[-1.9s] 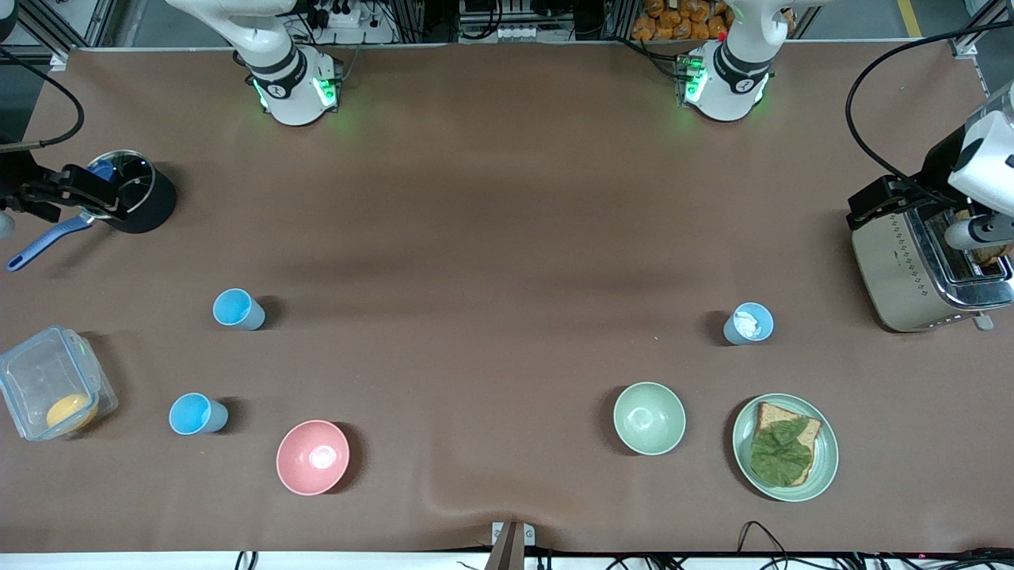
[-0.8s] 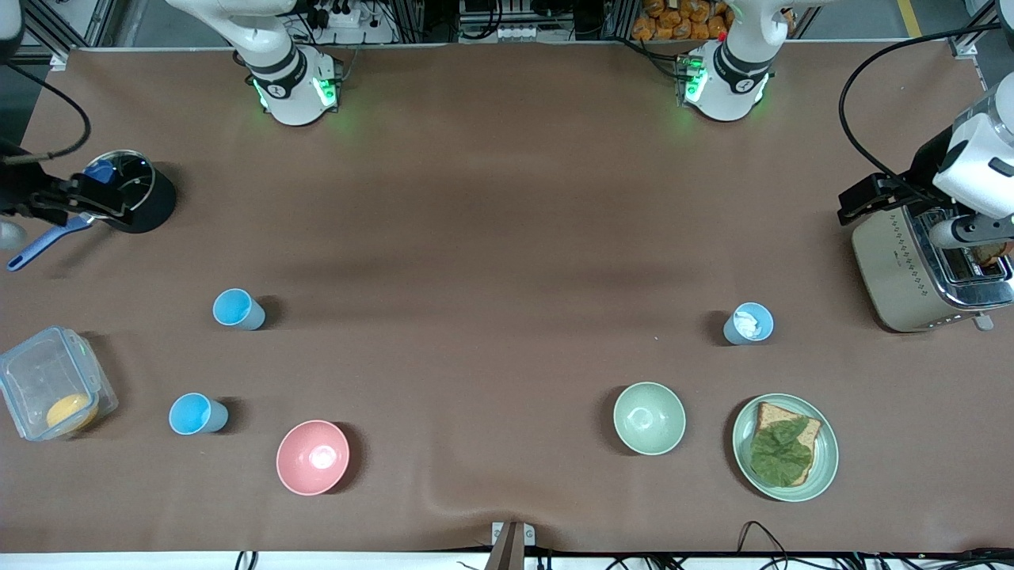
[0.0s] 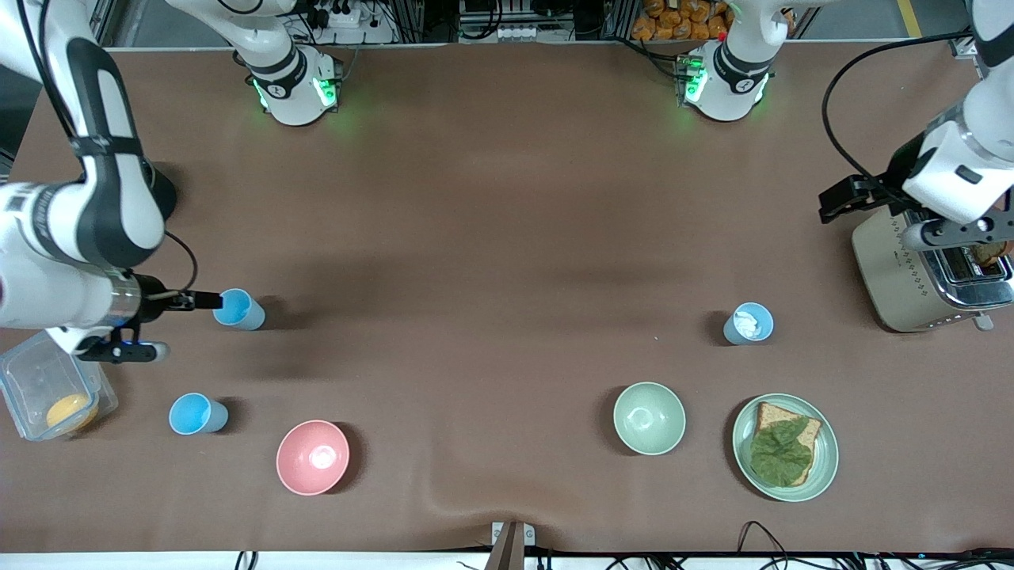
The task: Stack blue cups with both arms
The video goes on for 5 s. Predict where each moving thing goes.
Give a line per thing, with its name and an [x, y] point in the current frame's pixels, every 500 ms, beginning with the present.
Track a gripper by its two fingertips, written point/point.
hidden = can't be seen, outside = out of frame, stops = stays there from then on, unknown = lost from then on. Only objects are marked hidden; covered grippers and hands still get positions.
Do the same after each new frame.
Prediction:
robot's left gripper: [825, 218]/[888, 211] [809, 227]/[871, 218] [777, 270]/[833, 263] [758, 309]/[809, 302] [755, 324]/[805, 319] [762, 335]/[809, 334] [743, 336]/[786, 336] [743, 335]/[786, 335] [753, 336]/[797, 335] [751, 332]/[795, 331] [748, 326]/[790, 325]
robot's right gripper: [172, 301]/[218, 301] [183, 308]/[225, 305] [201, 305]/[241, 302] [211, 307]/[235, 305] [224, 307]/[225, 307] stops

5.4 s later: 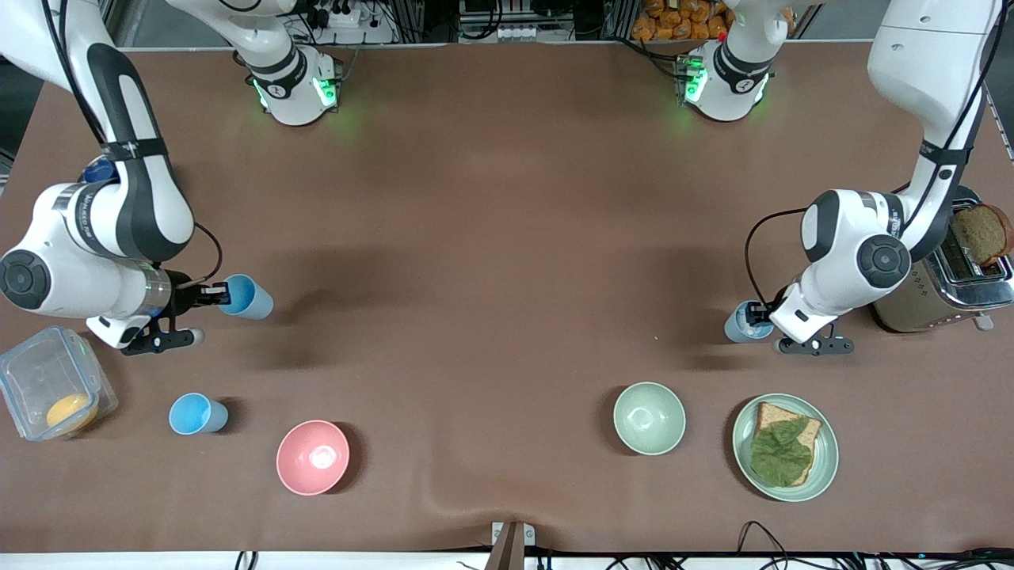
bright blue cup: [246, 296] [247, 295] [252, 295] [278, 292] [311, 288] [342, 284] [375, 280] [434, 272] [481, 264] [493, 262] [493, 267]
pale blue cup with white contents: [749, 321] [719, 326] [680, 326] [570, 299] [509, 283] [497, 279] stops
robot's left gripper: [751, 322]/[777, 322] [758, 328]/[760, 328] [694, 329]/[696, 329] [577, 298]/[578, 297] [515, 281]/[516, 281] [503, 275]/[513, 272] [499, 305]/[540, 289] [573, 322]/[625, 308] [681, 330]/[741, 321] [731, 307]/[794, 299] [769, 283]/[833, 274]
robot's right gripper: [226, 299]/[227, 299] [226, 299]/[227, 299] [232, 296]/[233, 296] [267, 290]/[268, 290] [292, 285]/[293, 286] [322, 279]/[323, 279] [360, 274]/[361, 275] [428, 265]/[429, 265] [466, 255]/[467, 256] [478, 253]/[480, 254] [471, 258]/[479, 262]

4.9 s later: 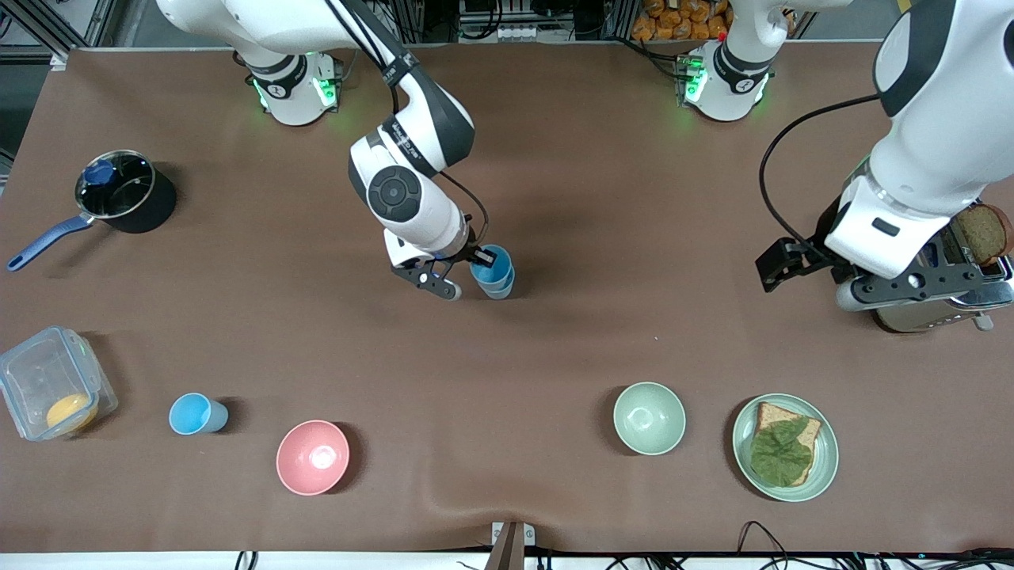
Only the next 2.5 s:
robot's left gripper: [767, 288]/[831, 279] [774, 269]/[839, 261] [777, 265]/[843, 256] [786, 261]/[852, 251] [830, 250]/[895, 239] [867, 231]/[933, 223]
robot's right gripper: [476, 257]/[479, 258] [444, 258]/[475, 272] [360, 270]/[404, 280] [257, 279]/[304, 278] [171, 255]/[220, 249] [107, 214]/[165, 210]

